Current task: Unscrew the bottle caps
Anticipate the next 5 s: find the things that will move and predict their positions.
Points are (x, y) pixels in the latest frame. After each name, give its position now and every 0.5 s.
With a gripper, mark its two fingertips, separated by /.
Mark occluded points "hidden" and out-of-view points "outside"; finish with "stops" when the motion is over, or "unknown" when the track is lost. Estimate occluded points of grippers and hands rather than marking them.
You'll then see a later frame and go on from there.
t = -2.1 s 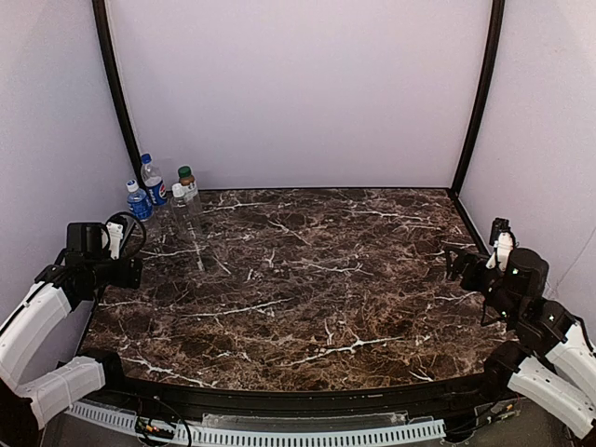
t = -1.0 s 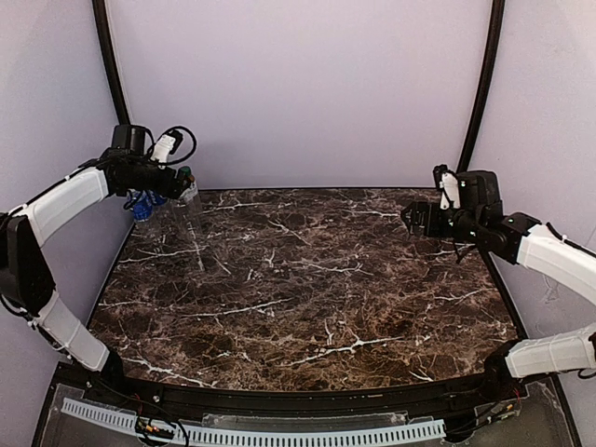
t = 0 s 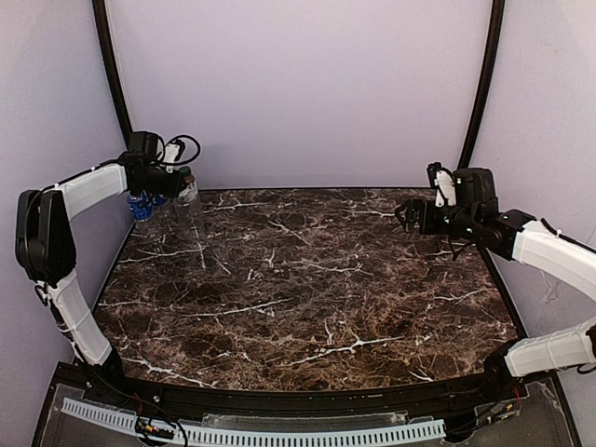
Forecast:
clear unlabeled plastic bottle: (189, 216) (165, 211) (159, 217) (164, 220) (170, 224) (175, 229) (179, 235) (192, 243) (224, 255) (231, 255) (228, 249)
white bottle cap: hidden hidden (135, 229) (140, 233) (143, 240) (147, 243) (151, 249) (155, 253) hidden hidden hidden
Pepsi bottle with blue cap: (155, 186) (150, 194) (146, 201) stops
water bottle with blue label and white cap: (141, 207) (118, 236) (93, 270) (88, 295) stops
robot's left gripper: (180, 184)/(183, 184) (219, 199)/(220, 199) (205, 189)/(207, 190) (148, 188)/(168, 196) (141, 218)/(155, 233) (144, 231)/(151, 246) (151, 245)/(155, 254) (161, 252)/(163, 259) (192, 241)/(188, 254) (195, 237)/(190, 251) (196, 232)/(190, 248)
robot's right gripper: (397, 211)/(429, 212) (399, 205)/(430, 207) (399, 203)/(430, 205) (400, 210)/(430, 211) (402, 211)/(433, 211) (400, 212)/(430, 212) (400, 212)/(430, 212) (394, 213)/(421, 209) (289, 232)/(306, 193) (257, 276)/(263, 246) (250, 273)/(255, 255)

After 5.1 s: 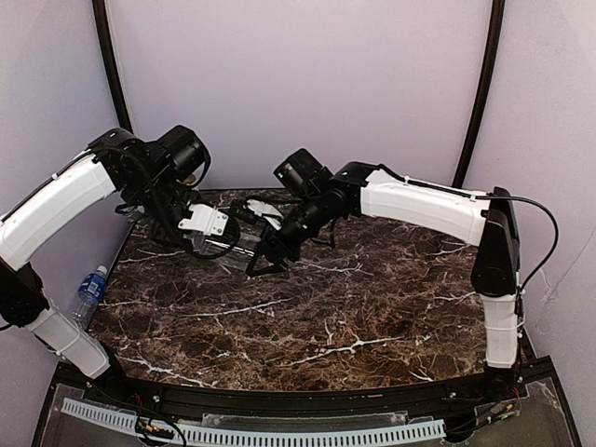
clear unlabeled plastic bottle: (228, 248) (252, 189) (238, 151) (232, 143) (227, 158) (218, 185) (217, 189) (216, 191) (219, 192) (224, 180) (222, 175)
white bottle cap: hidden (223, 156) (219, 99) (216, 84) (221, 106) (225, 146) (228, 142) hidden hidden (253, 138) (254, 150)
robot's left gripper: (198, 225)/(189, 250) (191, 127)/(209, 171) (225, 118)/(239, 137) (235, 129)/(240, 137) (230, 143)/(237, 158) (222, 168)/(228, 190) (222, 172)/(228, 194) (221, 173)/(227, 196) (213, 172)/(226, 210) (213, 168)/(226, 204) (209, 168)/(218, 196)
robot's right gripper: (250, 273)/(256, 255) (254, 224)/(271, 209) (219, 191)/(238, 173) (214, 180)/(233, 161) (224, 205)/(248, 169) (224, 141)/(250, 121) (213, 152)/(231, 136) (214, 151)/(224, 142) (223, 152)/(233, 147) (237, 137)/(247, 136) (236, 146)/(265, 146)

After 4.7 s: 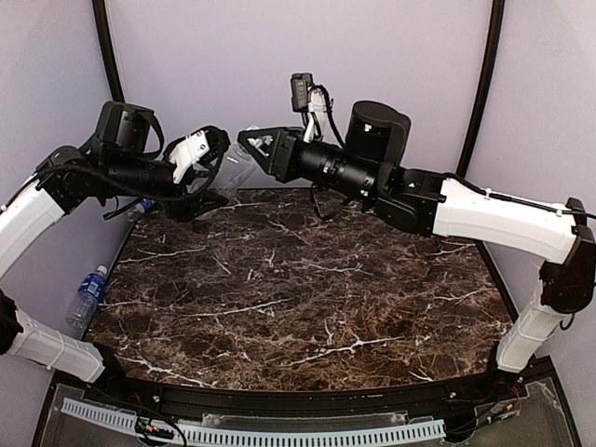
clear unlabeled plastic bottle: (227, 174) (218, 175) (215, 167) (212, 159) (205, 173) (200, 191) (194, 240) (194, 215) (189, 194) (186, 190) (184, 193)
white bottle cap: (253, 138) (255, 161) (258, 173) (256, 171) (250, 181) (244, 194) hidden hidden (229, 189) (229, 189) (229, 196)
robot's left gripper: (214, 171)/(224, 199) (201, 164)/(209, 193) (206, 144)/(210, 170) (203, 135)/(207, 159) (202, 136)/(206, 159) (197, 166)/(199, 194) (196, 227)/(192, 255) (192, 206)/(196, 233) (180, 183)/(187, 207) (180, 175)/(187, 198) (179, 181)/(186, 203)
robot's right gripper: (241, 137)/(250, 136) (252, 148)/(280, 149) (258, 149)/(274, 155) (251, 164)/(264, 170) (249, 173)/(253, 176) (236, 203)/(243, 194) (234, 255)/(233, 238) (235, 248)/(247, 185) (243, 176)/(269, 163) (226, 191)/(245, 194) (223, 192)/(231, 194)

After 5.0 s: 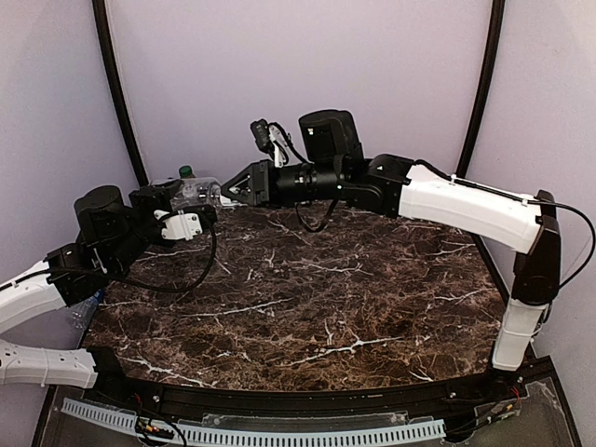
clear unlabeled plastic bottle: (183, 194) (185, 210) (186, 227) (191, 253) (194, 252) (196, 209) (189, 189) (189, 188) (189, 188) (192, 192) (198, 203)
white bottle cap: (229, 197) (227, 214) (226, 232) (230, 259) (232, 258) (236, 209) (234, 190) (234, 189) (234, 188) (233, 188) hidden
robot's left gripper: (179, 181)/(186, 203) (179, 179)/(186, 200) (186, 197)/(188, 222) (194, 252)/(190, 277) (189, 239)/(186, 264) (185, 193)/(188, 216) (180, 174)/(185, 196) (182, 175)/(187, 197) (182, 175)/(187, 197) (183, 181)/(188, 204) (193, 236)/(190, 260)
robot's right gripper: (223, 193)/(231, 194) (223, 199)/(231, 201) (222, 230)/(229, 216) (234, 277)/(228, 264) (243, 278)/(232, 227) (260, 173)/(290, 153) (223, 200)/(243, 202) (225, 196)/(240, 199) (228, 192)/(240, 195) (232, 199)/(237, 197) (268, 230)/(272, 215)

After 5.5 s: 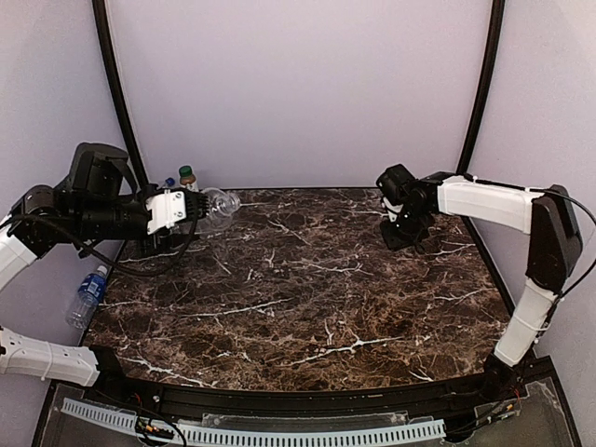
clear unlabeled plastic bottle: (203, 212) (203, 210) (205, 208) (207, 211) (208, 213) (327, 205) (419, 217) (431, 228) (432, 233) stops
robot's left gripper: (194, 211)/(197, 237) (199, 209)/(202, 235) (202, 208)/(204, 234) (207, 211)/(207, 237) (206, 212)/(206, 238) (193, 169)/(207, 221) (167, 193)/(181, 229) (123, 203)/(142, 228) (123, 199)/(144, 220) (122, 193)/(142, 210) (130, 200)/(146, 219)
robot's right gripper: (390, 244)/(400, 241) (393, 288)/(410, 284) (327, 200)/(362, 186) (217, 197)/(228, 162) (216, 181)/(219, 172) (314, 163)/(322, 161) (438, 180)/(445, 181) (433, 196)/(440, 197) (427, 203)/(448, 204) (421, 180)/(452, 180) (420, 177)/(452, 175)

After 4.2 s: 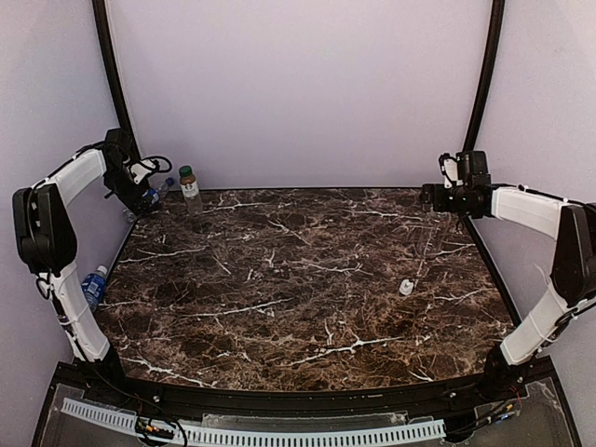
Pepsi bottle with blue cap: (146, 201) (146, 201) (146, 201) (144, 198) (139, 190) (140, 162) (147, 116) (139, 153) (143, 189) (148, 194) (154, 205)
robot's left gripper: (124, 191)/(145, 211) (128, 201)/(145, 219) (129, 194)/(144, 213) (134, 201)/(144, 214) (134, 205)/(142, 212) (121, 163)/(130, 169) (128, 127)/(138, 138) (121, 167)/(126, 187) (133, 198)/(136, 217) (136, 193)/(141, 219) (160, 202)/(164, 231)
robot's right gripper: (421, 198)/(451, 198) (418, 174)/(450, 173) (423, 175)/(456, 175) (422, 175)/(456, 174) (425, 170)/(459, 170) (423, 161)/(457, 162) (326, 114)/(354, 109) (209, 120)/(236, 106) (164, 134)/(189, 124) (168, 137)/(175, 134) (168, 159)/(176, 156)

